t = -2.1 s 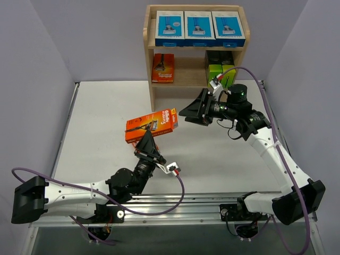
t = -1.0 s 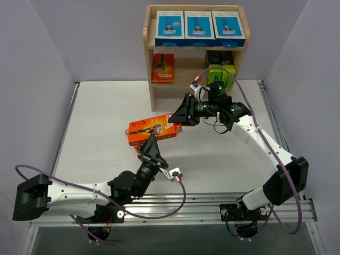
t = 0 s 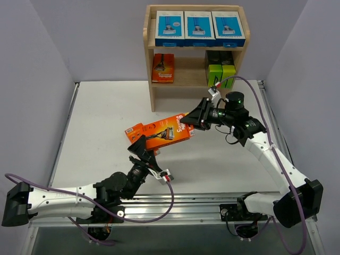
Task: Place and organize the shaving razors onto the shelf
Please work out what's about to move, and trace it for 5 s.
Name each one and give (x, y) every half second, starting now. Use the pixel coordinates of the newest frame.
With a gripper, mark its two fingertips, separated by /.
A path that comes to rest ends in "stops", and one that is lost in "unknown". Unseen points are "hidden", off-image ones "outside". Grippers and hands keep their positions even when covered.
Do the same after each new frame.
orange razor box: (167, 131) (185, 117) (196, 100) (187, 90) (187, 84) (187, 78) (188, 74) (191, 72) (188, 70) (186, 67) (185, 67)
robot's left gripper: (145, 135)/(152, 145) (129, 129)/(145, 140) (101, 118)/(125, 122) (111, 121)/(133, 126) (117, 124)/(138, 130) (119, 125)/(140, 132) (121, 125)/(141, 133) stops
robot's right gripper: (181, 120)/(183, 123) (205, 116)/(207, 119) (214, 101)/(215, 104) (203, 91)/(205, 95) (198, 86)/(201, 89) (194, 80)/(198, 82) (193, 78)/(197, 81) (194, 77)/(197, 80) (191, 75)/(195, 78) (188, 74)/(192, 77) (188, 72)/(191, 75)

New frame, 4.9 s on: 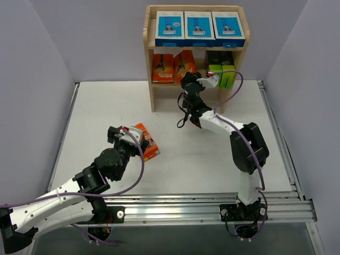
robot's right gripper: (188, 73)/(191, 76) (187, 71)/(190, 74) (185, 71)/(188, 74) (176, 71)/(182, 77) (174, 72)/(182, 80) (176, 77)/(183, 85) (178, 86)/(183, 92) (180, 84)/(184, 88) (183, 82)/(186, 86) (185, 78)/(188, 83) (185, 80)/(187, 84)

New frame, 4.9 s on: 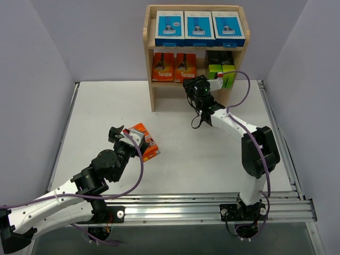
robot's left gripper: (124, 126)/(143, 135) (124, 126)/(143, 135) (125, 126)/(144, 135) (125, 126)/(144, 135) (125, 126)/(144, 135) (125, 126)/(144, 136) (125, 126)/(144, 136) (126, 126)/(144, 136) (126, 126)/(144, 136) (123, 125)/(142, 134) (114, 123)/(135, 130)
robot's right gripper: (185, 80)/(187, 84) (186, 81)/(187, 83) (186, 80)/(187, 81) (185, 79)/(186, 81) (185, 79)/(185, 80) (185, 79)/(186, 80) (185, 79)/(186, 80) (184, 78)/(185, 82) (184, 76)/(187, 84) (190, 86)/(194, 94) (191, 123)/(199, 128)

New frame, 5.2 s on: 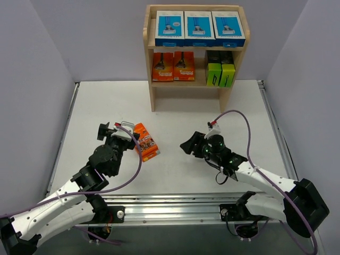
orange razor box: (142, 142) (142, 142) (142, 142) (142, 142) (142, 143) (142, 142) (148, 144) (154, 147) (159, 152) stops
robot's left gripper: (110, 122)/(130, 128) (110, 122)/(130, 127) (113, 123)/(131, 127) (112, 128)/(129, 127) (115, 139)/(130, 135) (124, 134)/(132, 130) (133, 132)/(133, 132) (142, 133)/(142, 133) (152, 138)/(152, 138) (148, 137)/(154, 137) (144, 140)/(144, 140)
robot's right gripper: (181, 145)/(190, 147) (168, 156)/(178, 156) (155, 152)/(163, 151) (153, 151)/(159, 151) (154, 152)/(159, 152) (152, 154)/(157, 154) (154, 156)/(159, 156) (167, 142)/(174, 143) (169, 147)/(176, 148) (166, 153)/(172, 154) (165, 154)/(171, 155)

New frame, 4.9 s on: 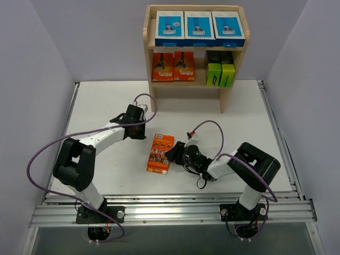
orange razor box: (160, 154) (159, 154) (160, 154) (163, 153) (166, 151) (169, 148) (173, 149) stops
robot's left gripper: (143, 137)/(144, 138) (149, 148)/(149, 148) (151, 148)/(151, 148) (155, 146)/(155, 146) (159, 143)/(159, 143) (171, 139)/(171, 139) (176, 149)/(176, 149) (178, 155)/(178, 155) (179, 152)/(180, 154) (166, 136)/(176, 150) (173, 130)/(181, 144)
robot's right gripper: (166, 154)/(171, 155) (164, 153)/(170, 154) (164, 154)/(170, 155) (165, 155)/(172, 156) (163, 154)/(174, 156) (164, 153)/(173, 156) (169, 153)/(178, 157) (175, 160)/(186, 162) (183, 155)/(195, 155) (185, 160)/(199, 160) (185, 163)/(197, 161)

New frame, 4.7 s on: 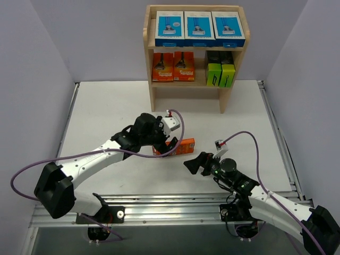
orange razor box: (174, 147) (173, 148) (171, 147) (155, 144) (138, 145) (137, 154) (139, 154) (140, 154) (143, 154) (154, 154) (167, 144)
robot's left gripper: (167, 134)/(176, 148) (176, 133)/(183, 147) (177, 144)/(180, 150) (159, 135)/(163, 137) (134, 136)/(138, 134) (133, 147)/(137, 145) (133, 149)/(138, 146) (135, 151)/(139, 148) (129, 144)/(143, 139) (118, 136)/(134, 129) (120, 135)/(135, 132)
robot's right gripper: (185, 162)/(198, 161) (186, 163)/(198, 160) (185, 166)/(197, 162) (179, 169)/(191, 163) (152, 172)/(169, 161) (134, 166)/(152, 155) (137, 163)/(147, 156) (139, 163)/(144, 159) (144, 160)/(149, 158) (154, 163)/(159, 161) (172, 151)/(176, 151)

